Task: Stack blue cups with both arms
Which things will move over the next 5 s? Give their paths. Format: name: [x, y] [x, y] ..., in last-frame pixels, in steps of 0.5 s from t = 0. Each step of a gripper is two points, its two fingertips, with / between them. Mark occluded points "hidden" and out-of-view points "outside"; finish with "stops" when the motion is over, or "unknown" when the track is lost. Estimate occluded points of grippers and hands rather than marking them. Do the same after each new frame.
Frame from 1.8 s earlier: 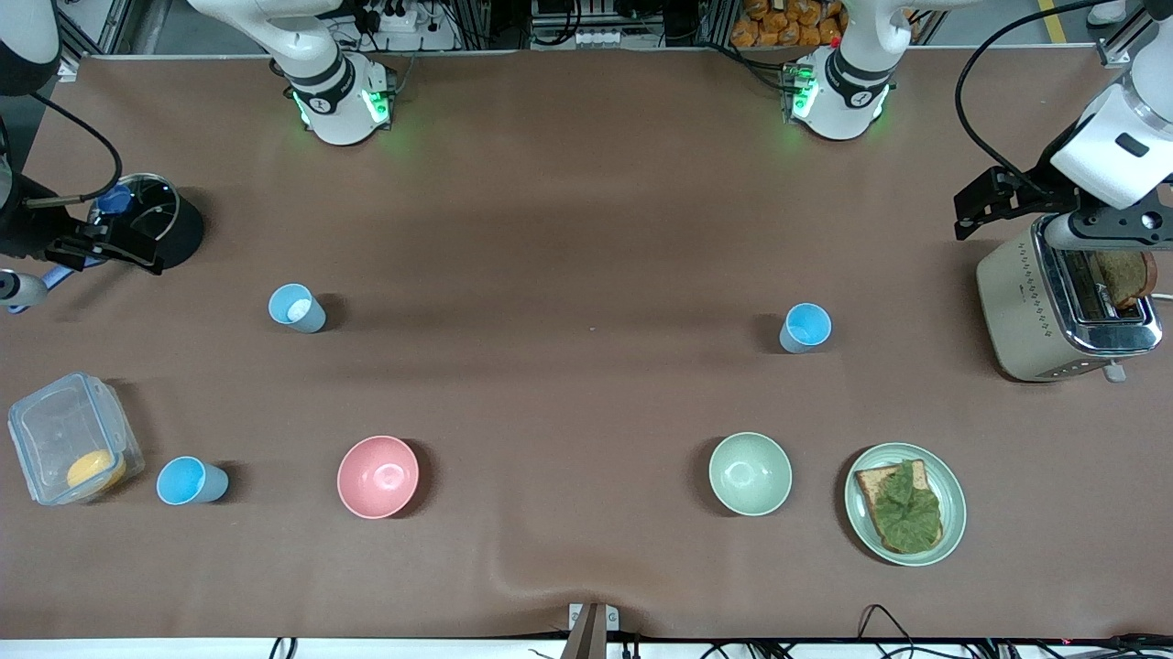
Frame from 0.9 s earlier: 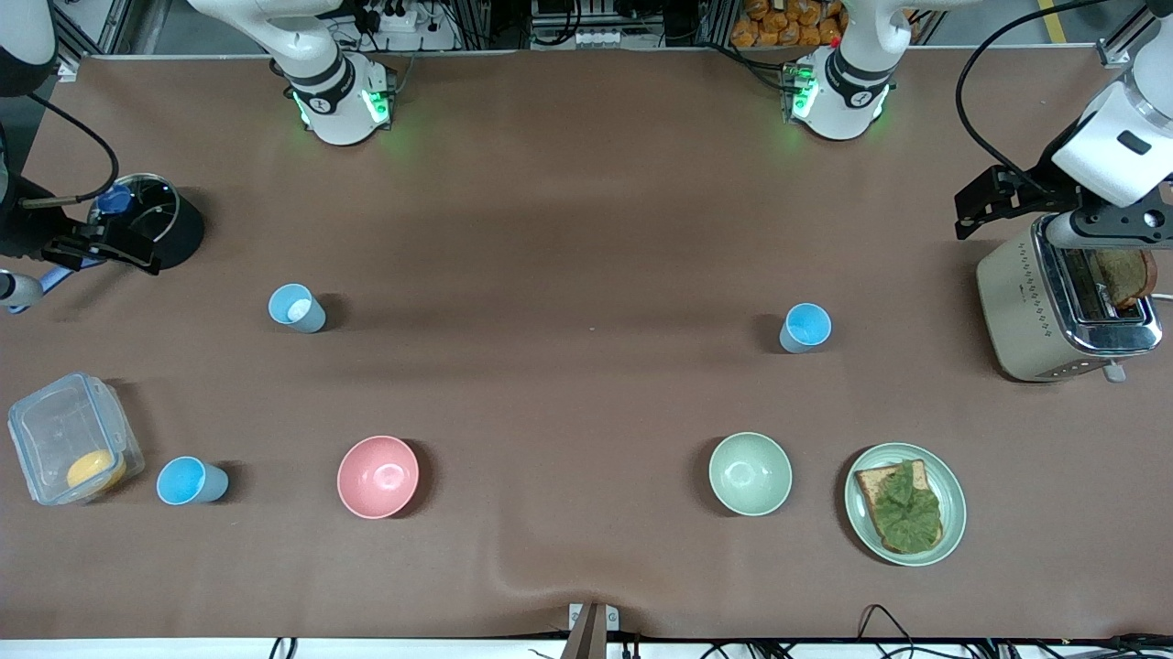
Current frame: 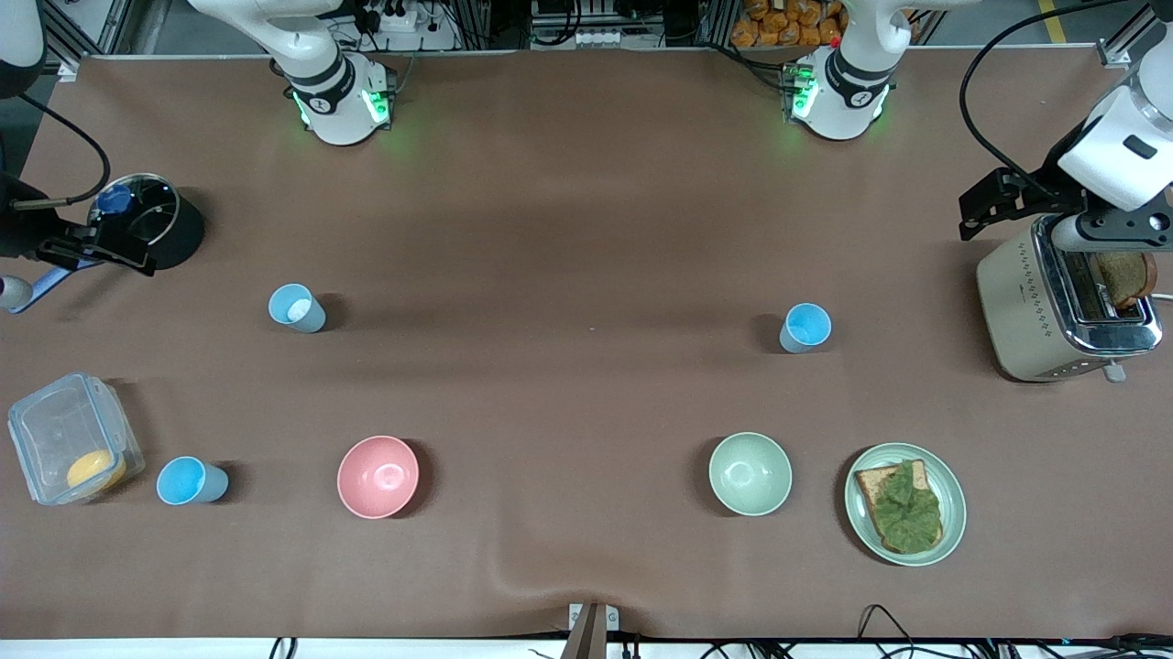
robot's right gripper: [80, 264]/[150, 269] [80, 264]/[150, 269] [81, 264]/[151, 268] [82, 264]/[152, 268] [82, 264]/[152, 268] [82, 264]/[152, 268] [82, 263]/[152, 268] [86, 265]/[155, 270] [129, 280]/[187, 288] [204, 299]/[254, 303] [240, 301]/[286, 300]

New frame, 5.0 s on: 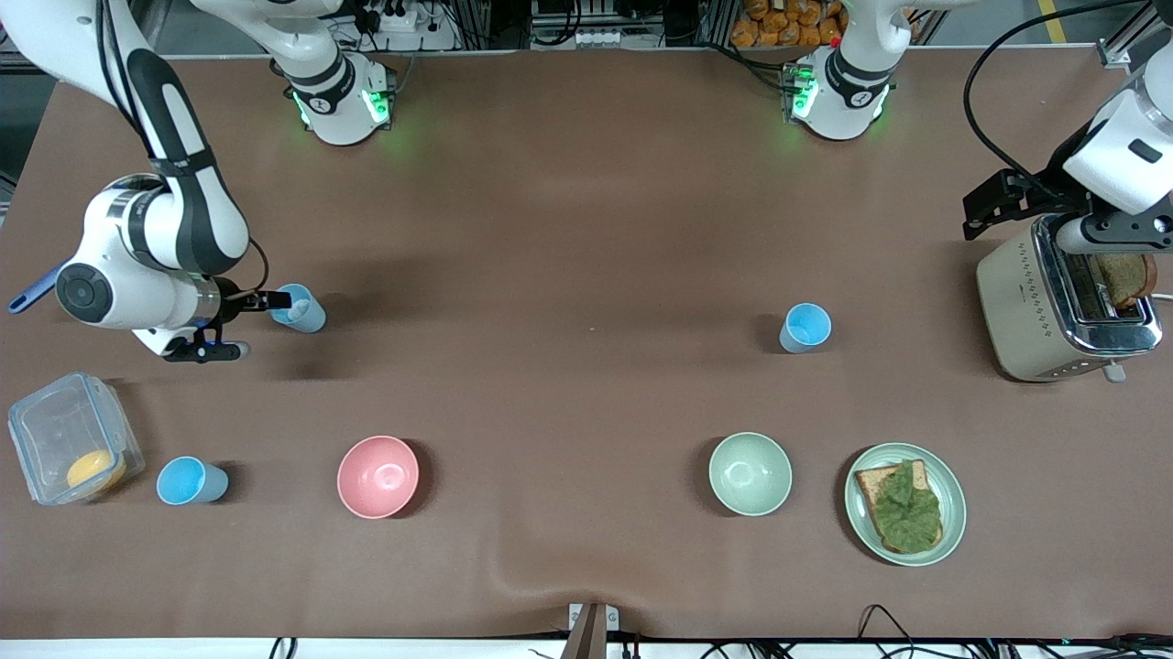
pale blue cup: [297, 308] [308, 309] [320, 311] [344, 312] [451, 307] [557, 302] [635, 299] stops
robot's right gripper: [239, 302]/[286, 301] [248, 302]/[284, 301] [284, 301]/[286, 301] [327, 311]/[329, 311] [497, 313]/[499, 314] [592, 297]/[594, 297] [618, 290]/[620, 290] [602, 294]/[631, 299] [459, 315]/[510, 328] [321, 333]/[377, 343] [216, 334]/[275, 339]

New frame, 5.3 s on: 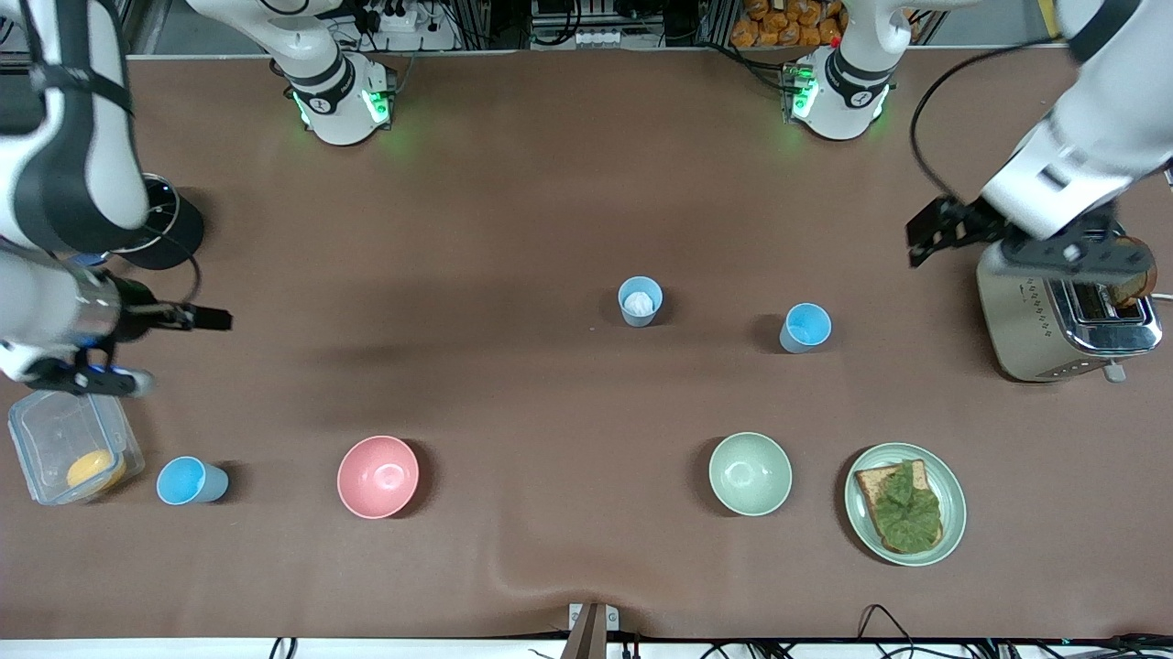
bright blue cup: [805, 328] [805, 328] hidden hidden [805, 328] hidden hidden hidden [750, 328] [724, 319] [687, 307]
robot's left gripper: [915, 260]/[991, 267] [844, 304]/[906, 312] [811, 322]/[868, 331] [759, 321]/[809, 326] [763, 319]/[812, 323] [757, 327]/[804, 331] [776, 335]/[798, 338] [797, 336]/[799, 337] [756, 329]/[758, 329] [660, 295]/[662, 295] [624, 284]/[626, 285]
robot's right gripper: [170, 319]/[230, 324] [94, 261]/[160, 263] [93, 253]/[163, 250] stops

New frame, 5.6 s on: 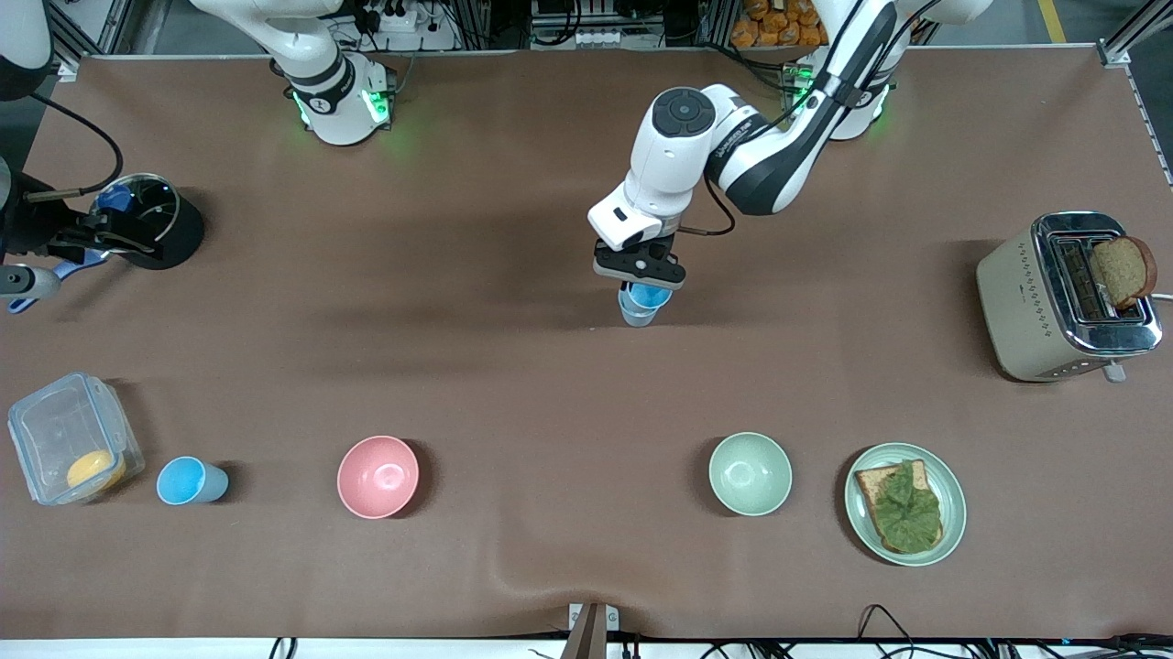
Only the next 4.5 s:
robot's left gripper: [623, 283]/[624, 284] [624, 284]/[626, 285] [620, 283]/[628, 285] [651, 311]/[702, 315] [828, 315]/[891, 307] [940, 248]/[1010, 232] [1036, 221]/[1113, 205] [1016, 244]/[1086, 231] stops

